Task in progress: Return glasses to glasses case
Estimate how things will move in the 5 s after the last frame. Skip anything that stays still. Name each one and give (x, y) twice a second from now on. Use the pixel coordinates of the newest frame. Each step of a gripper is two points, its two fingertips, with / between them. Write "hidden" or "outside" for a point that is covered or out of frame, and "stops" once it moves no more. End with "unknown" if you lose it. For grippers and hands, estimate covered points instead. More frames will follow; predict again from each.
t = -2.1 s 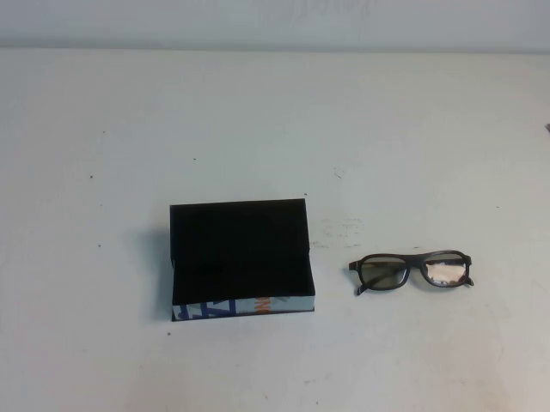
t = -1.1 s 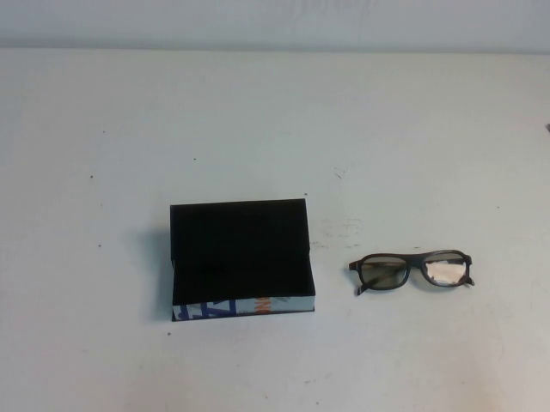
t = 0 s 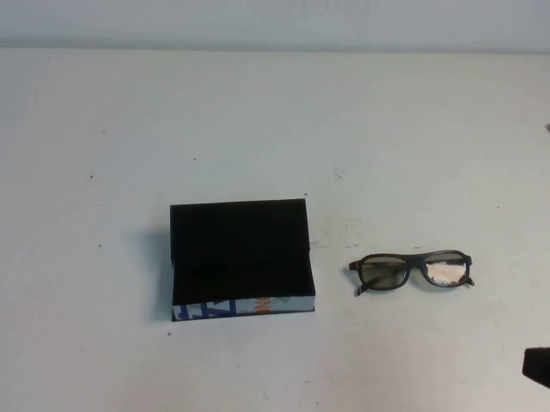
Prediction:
black-framed glasses: (411, 271) (411, 271) (411, 271) (411, 271) (411, 271) (411, 271) (411, 271) (411, 271) (414, 277) (417, 283) (422, 284)
robot's right gripper: (543, 365)/(543, 365) (483, 346)/(483, 346) (435, 295)/(435, 292) (433, 286)/(426, 257) (419, 279)/(413, 251) (419, 280)/(412, 253) (421, 280)/(413, 253) (419, 287)/(411, 261) (419, 284)/(413, 266) (420, 285)/(416, 271) (424, 284)/(423, 282)

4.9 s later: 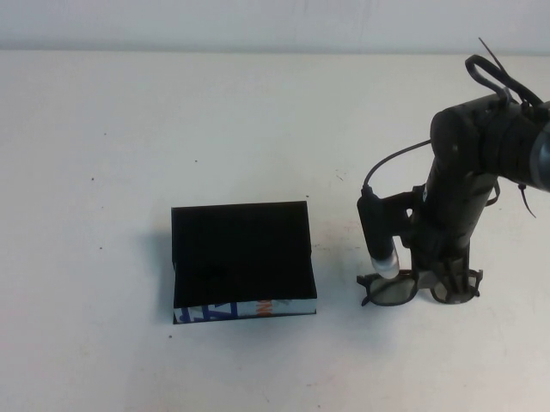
black-framed glasses: (420, 287) (431, 274) (348, 250) (271, 269) (255, 274) (253, 274) (251, 274) (248, 275) (248, 280) (247, 286) (245, 288)
robot's right gripper: (423, 285)/(422, 281) (436, 278)/(435, 276) (375, 248)/(375, 247) (261, 263)/(261, 262) (257, 273)/(257, 272) (256, 266)/(256, 265) (251, 265)/(251, 264) (248, 267)/(248, 266) (248, 275)/(248, 273) (245, 284)/(245, 283) (244, 290)/(244, 289)

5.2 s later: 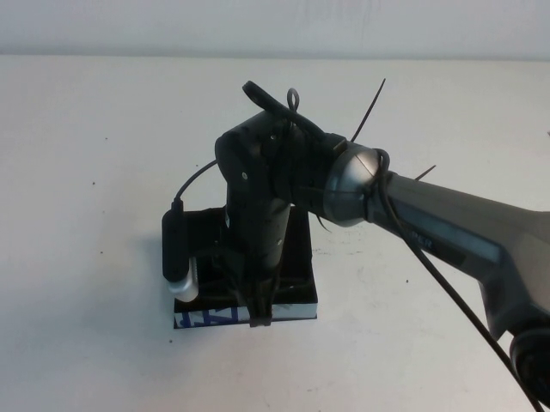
robot's left gripper: outside outside outside outside outside outside (88, 356)/(88, 356) (196, 342)/(196, 342) (224, 327)/(224, 327) stops
robot's right gripper: (246, 290)/(245, 289) (244, 293)/(243, 282) (254, 268)/(252, 255) (295, 216)/(295, 215) (298, 206)/(298, 206) (294, 197)/(294, 196) (287, 193)/(287, 192) (293, 185)/(293, 185) (274, 175)/(274, 175) (253, 167)/(253, 167) (240, 190)/(240, 190)

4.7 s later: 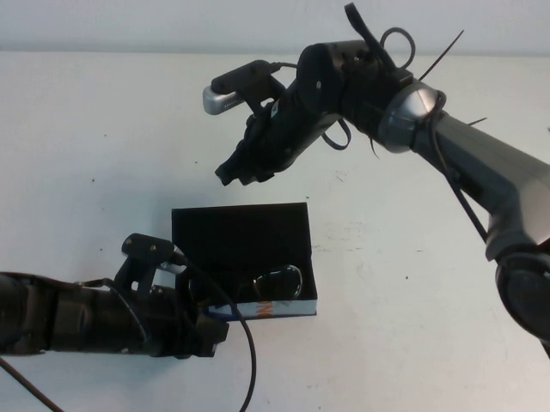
black glasses case with printed side: (243, 263) (243, 263) (243, 263) (243, 269) (240, 265) (237, 276) (237, 289) stops
robot's left gripper: (226, 329)/(226, 329) (226, 328)/(226, 328) (226, 328)/(226, 328) (226, 328)/(226, 328) (225, 328)/(225, 328) (225, 328)/(225, 328) (225, 328)/(225, 328) (219, 335)/(219, 335) (220, 349)/(220, 349) (164, 227)/(164, 227) outside
robot's right gripper: (244, 173)/(244, 173) (242, 192)/(242, 192) (239, 195)/(240, 195) (245, 209)/(245, 209) (232, 201)/(232, 201) (232, 233)/(232, 233) (237, 267)/(237, 267) (247, 295)/(247, 295) (250, 297)/(250, 297) (270, 199)/(270, 199) (421, 279)/(421, 279)

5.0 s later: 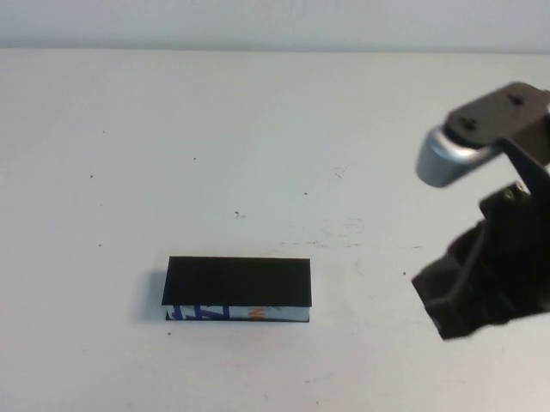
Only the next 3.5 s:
robot's left gripper: outside outside outside (2, 354)/(2, 354) outside outside stops
robot's right gripper: (421, 279)/(421, 279) (472, 355)/(472, 355) (476, 346)/(476, 346) (548, 295)/(548, 295) outside outside stops

